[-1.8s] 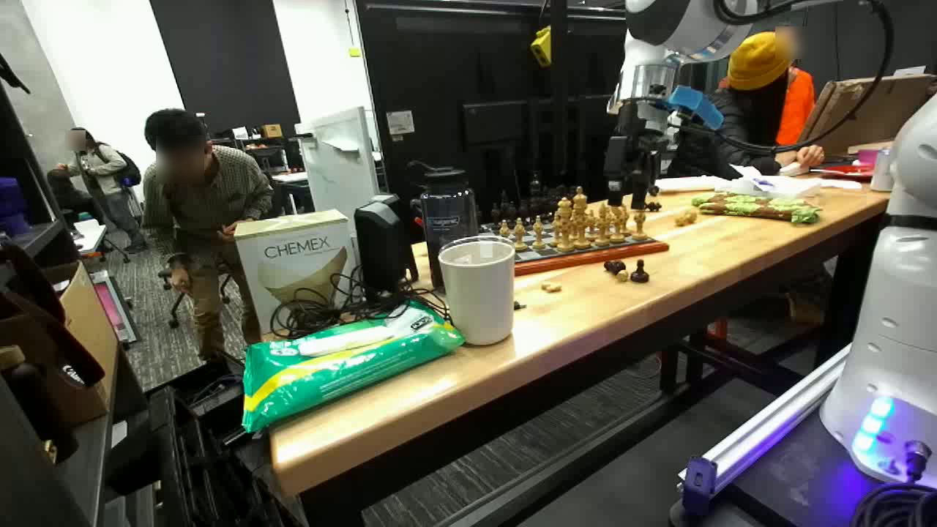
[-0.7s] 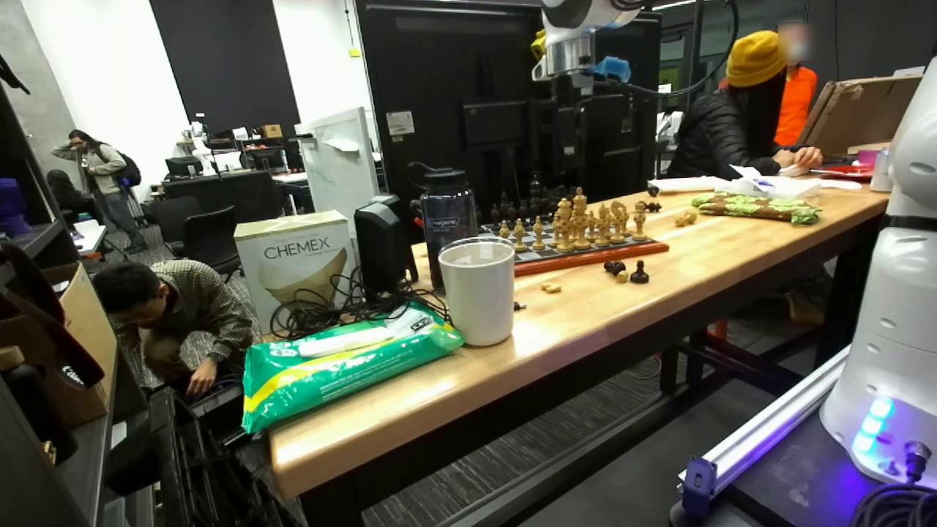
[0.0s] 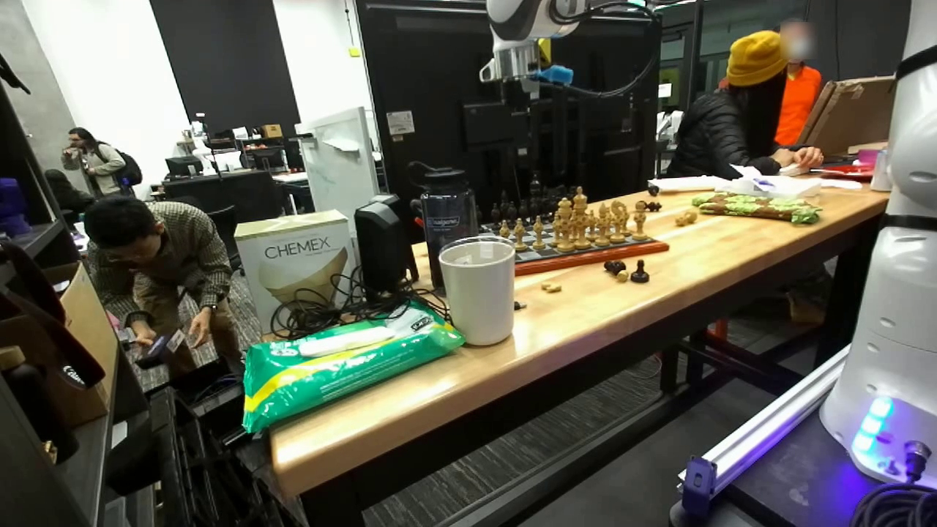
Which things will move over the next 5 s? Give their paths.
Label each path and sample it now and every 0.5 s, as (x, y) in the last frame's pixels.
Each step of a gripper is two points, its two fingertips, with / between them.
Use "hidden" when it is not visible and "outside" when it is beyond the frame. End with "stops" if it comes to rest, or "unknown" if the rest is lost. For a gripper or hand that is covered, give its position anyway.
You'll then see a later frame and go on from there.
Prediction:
gripper: (527, 161)/(526, 169) (523, 167)/(522, 174) (503, 171)/(505, 179) (474, 180)/(479, 189) (455, 193)/(463, 201) (448, 207)/(457, 215) (449, 216)/(457, 223) (450, 221)/(458, 228) (449, 222)/(457, 229) (450, 223)/(459, 230) (449, 230)/(457, 237)

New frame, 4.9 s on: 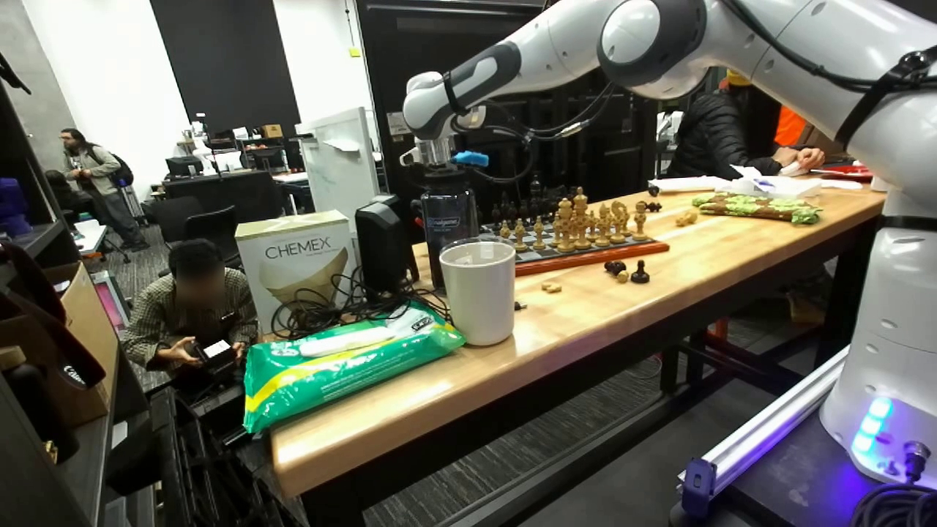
black chess piece: hidden hidden hidden hidden (427, 241) (426, 219) (432, 198) (445, 188) (458, 178) (460, 178) (471, 181)
gripper: (449, 228)/(458, 235) (446, 238)/(455, 246) (445, 247)/(452, 253) (442, 250)/(444, 253) (437, 243)/(440, 246) (440, 221)/(442, 224) (443, 199)/(445, 201) (456, 185)/(457, 186) (469, 190)/(470, 191) (470, 191)/(470, 192) (479, 196)/(480, 196)

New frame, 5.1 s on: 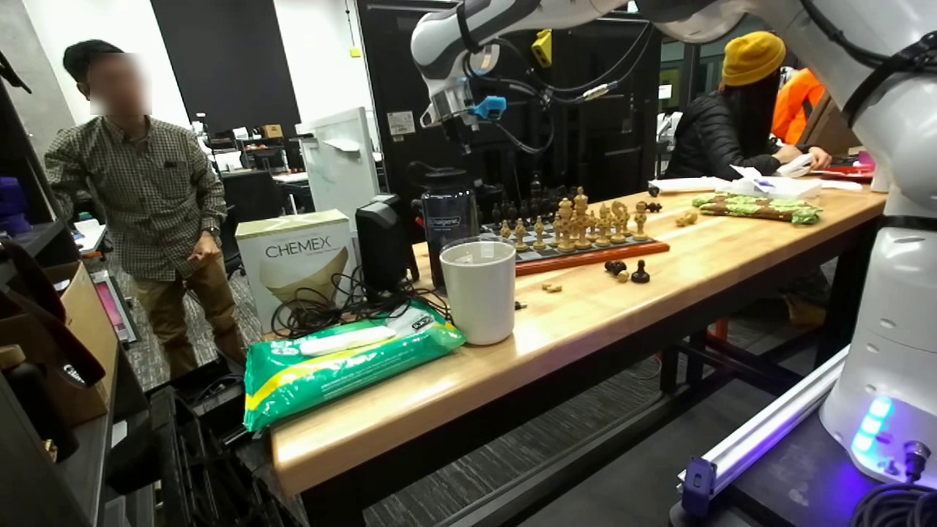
black chess piece: (474, 181) (496, 189) (518, 196) (526, 195) (533, 201) (548, 199) (558, 197) (568, 195) (588, 196) (612, 197) (635, 198)
gripper: (483, 196)/(484, 197) (499, 198)/(500, 199) (521, 206)/(524, 206) (528, 205)/(531, 205) (533, 212)/(536, 212) (546, 214)/(550, 214) (557, 214)/(561, 214) (564, 211)/(568, 211) (588, 186)/(591, 186) (624, 187)/(625, 188) (639, 204)/(639, 205)

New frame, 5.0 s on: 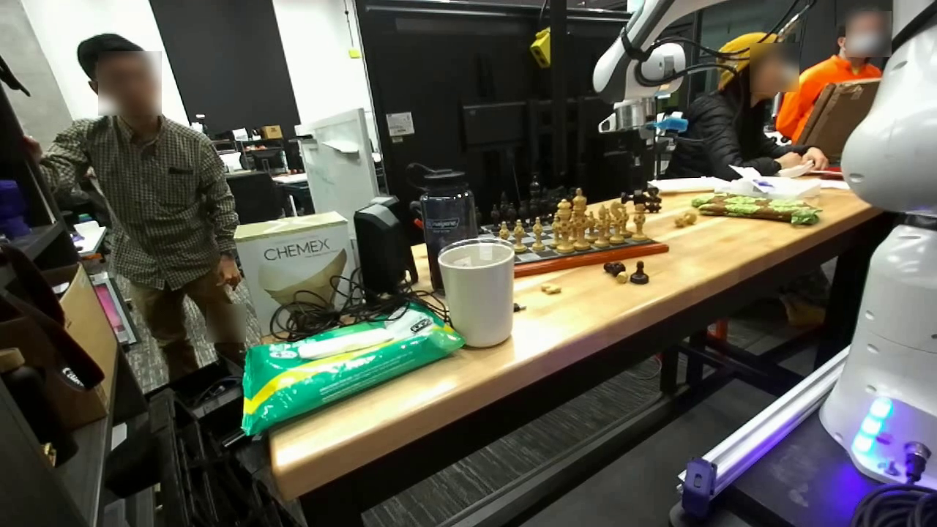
black chess piece: (635, 198) (635, 202) (634, 206) (648, 205) (651, 208) (649, 213) stops
gripper: (639, 204)/(639, 205) (638, 204)/(639, 206) (637, 213)/(639, 215) (643, 213)/(646, 215) (656, 208)/(659, 209) (650, 218)/(653, 218) (642, 220)/(647, 220) (635, 211)/(643, 212) (631, 201)/(636, 202) stops

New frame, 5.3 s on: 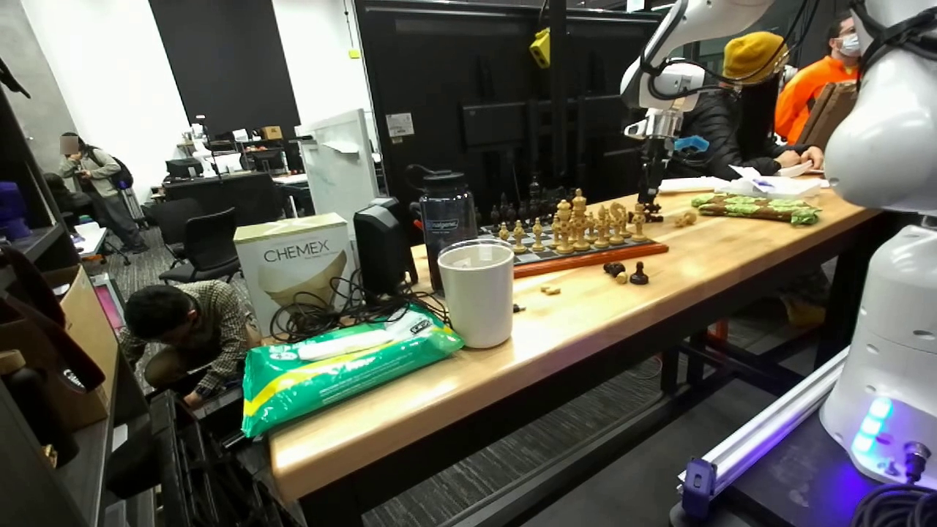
black chess piece: (647, 217) (648, 217) (648, 217) (649, 217) (651, 217) (653, 215) (654, 212) (658, 209) (664, 200) (671, 191) (674, 191)
gripper: (641, 202)/(648, 204) (645, 199)/(653, 202) (649, 201)/(657, 205) (648, 204)/(656, 209) (650, 213)/(658, 218) (649, 216)/(654, 219) (650, 217)/(651, 218) (661, 214)/(662, 215) (672, 197)/(673, 199) (685, 184)/(686, 185) (687, 177)/(689, 177)

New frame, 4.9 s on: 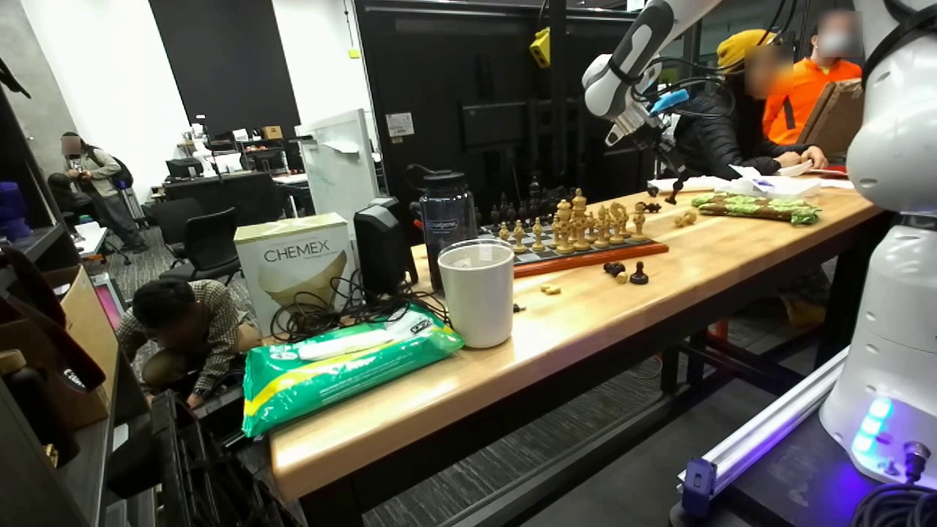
black chess piece: (675, 190) (668, 196) (665, 202) stops
gripper: (688, 177)/(690, 177) (678, 184)/(680, 184) (674, 191)/(676, 191) (669, 193)/(672, 193) (661, 188)/(669, 188) (663, 180)/(672, 175) (661, 168)/(677, 165) (651, 174)/(665, 177) (656, 173)/(668, 177) (650, 171)/(653, 180) (659, 180)/(652, 190)

